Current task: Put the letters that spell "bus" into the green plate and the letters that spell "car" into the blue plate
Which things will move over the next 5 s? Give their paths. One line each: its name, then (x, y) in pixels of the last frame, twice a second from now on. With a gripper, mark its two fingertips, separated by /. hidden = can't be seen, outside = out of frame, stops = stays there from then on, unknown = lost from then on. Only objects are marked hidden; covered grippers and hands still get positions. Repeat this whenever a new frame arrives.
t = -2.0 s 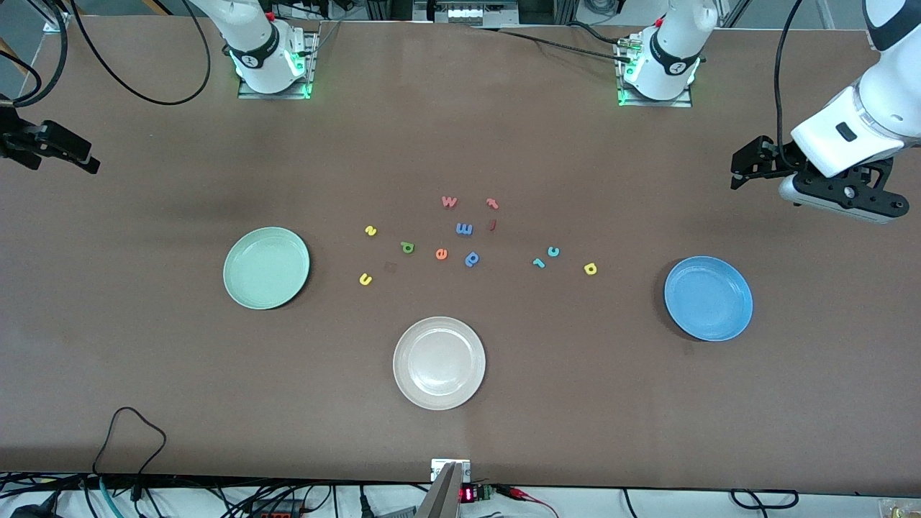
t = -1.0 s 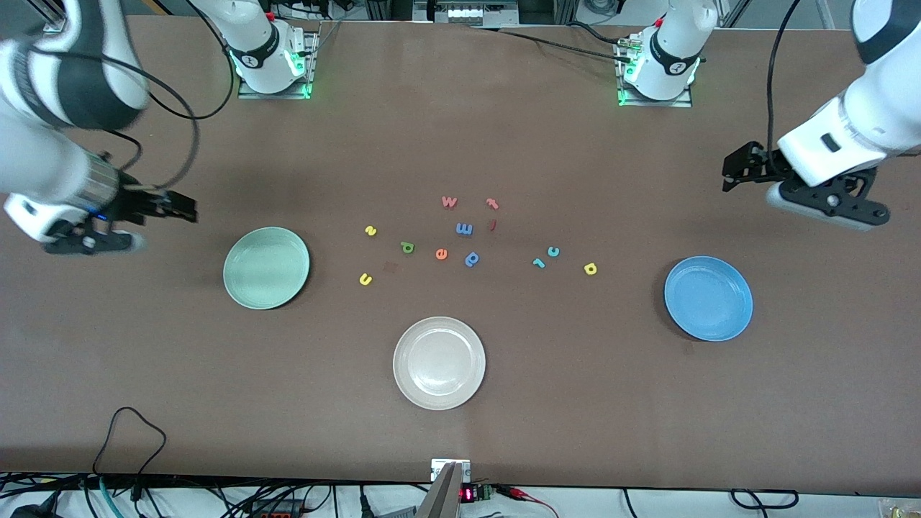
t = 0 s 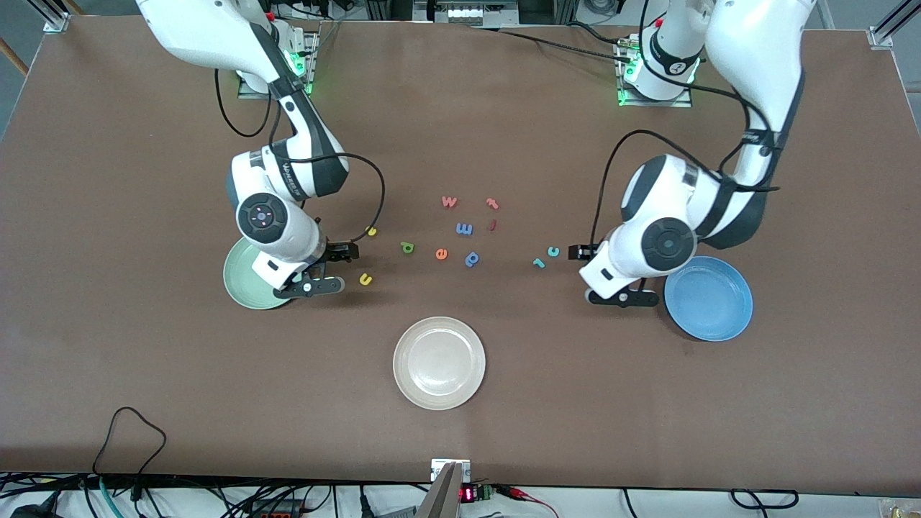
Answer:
robot's left gripper: (580, 255)/(622, 257) (582, 267)/(615, 270) (579, 265)/(603, 266) (580, 269)/(596, 269) (617, 270)/(630, 270) (706, 282)/(727, 285) (630, 268)/(672, 274) (547, 239)/(586, 245) (545, 243)/(570, 249) (545, 247)/(564, 252) (552, 252)/(562, 255)
robot's right gripper: (307, 263)/(346, 258) (334, 268)/(365, 266) (346, 267)/(375, 265) (352, 268)/(376, 267) (355, 278)/(379, 277) (355, 279)/(376, 278) (359, 280)/(370, 280) (351, 280)/(363, 279) (276, 270)/(288, 270) (267, 265)/(278, 264) (260, 264)/(289, 263)

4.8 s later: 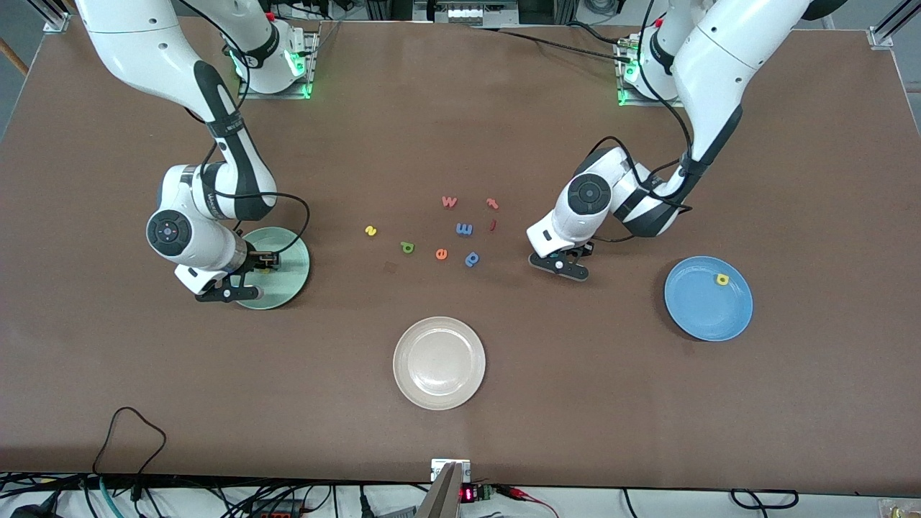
yellow letter s: (370, 230) hidden hidden hidden hidden hidden hidden hidden hidden hidden (294, 263)
robot's left gripper: (550, 251)/(562, 254) (590, 257)/(601, 260) (686, 279)/(698, 283) (666, 276)/(698, 286) (586, 265)/(627, 267) (535, 271)/(566, 251) (533, 267)/(552, 255) (534, 267)/(546, 260) (544, 267)/(550, 264) (618, 274)/(625, 272) (699, 287)/(715, 285)
robot's right gripper: (253, 267)/(273, 266) (307, 246)/(345, 245) (346, 230)/(380, 232) (358, 230)/(383, 232) (361, 230)/(382, 232) (365, 231)/(377, 232) (359, 235)/(370, 236) (282, 259)/(294, 260) (284, 265)/(297, 265) (300, 259)/(337, 259) (358, 240)/(395, 238)

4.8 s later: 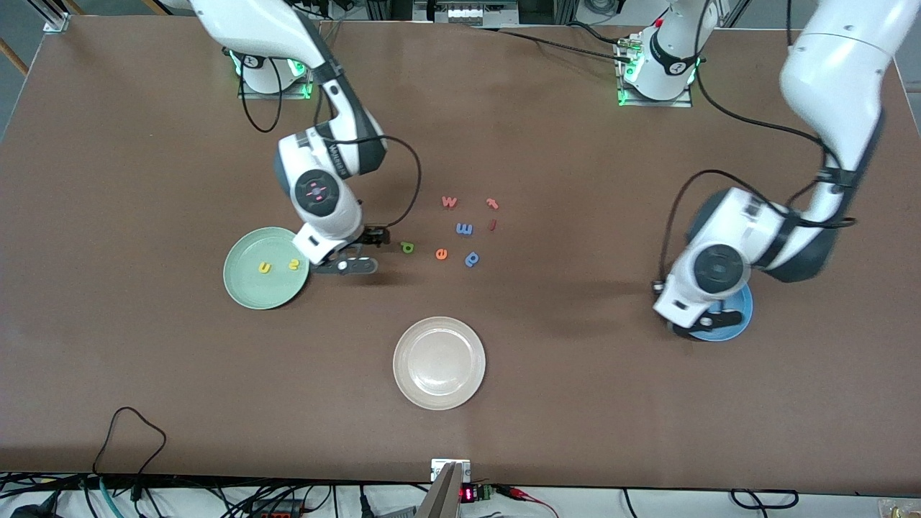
green letter b: (407, 248) hidden hidden hidden hidden hidden hidden hidden hidden (278, 260) (278, 260)
robot's left gripper: (676, 285)/(683, 283) (675, 286)/(706, 283) (700, 261)/(754, 261) (752, 220)/(807, 230) (761, 193)/(821, 202) (750, 186)/(809, 195) (754, 180)/(815, 189) (749, 177)/(809, 187) stops
robot's right gripper: (337, 244)/(375, 244) (368, 245)/(401, 243) (394, 245)/(425, 245) (396, 247)/(419, 247) (402, 248)/(414, 248) (317, 265)/(329, 266) (257, 269)/(270, 270) (267, 261)/(279, 261) (268, 258)/(291, 259) (224, 249)/(267, 251) (163, 248)/(211, 251)

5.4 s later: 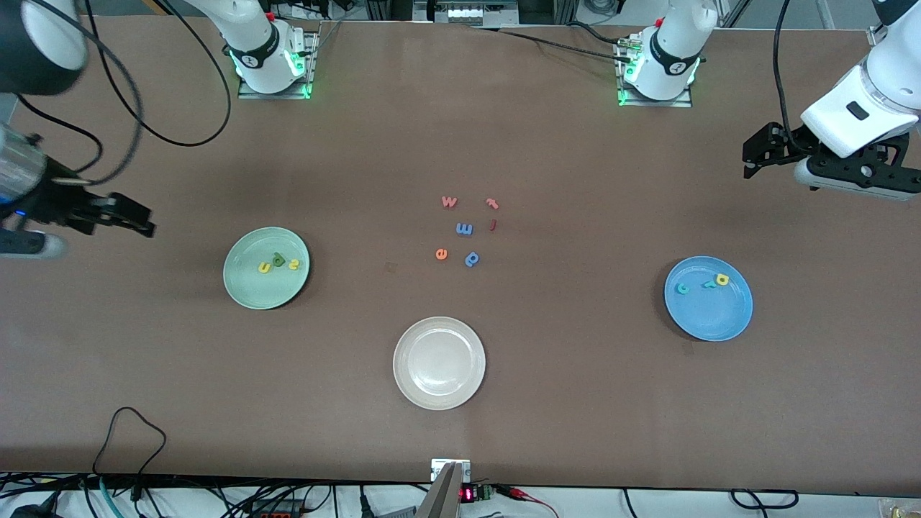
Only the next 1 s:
robot's right gripper: (92, 229)/(146, 232) (15, 198)/(70, 206) (39, 196)/(92, 202)

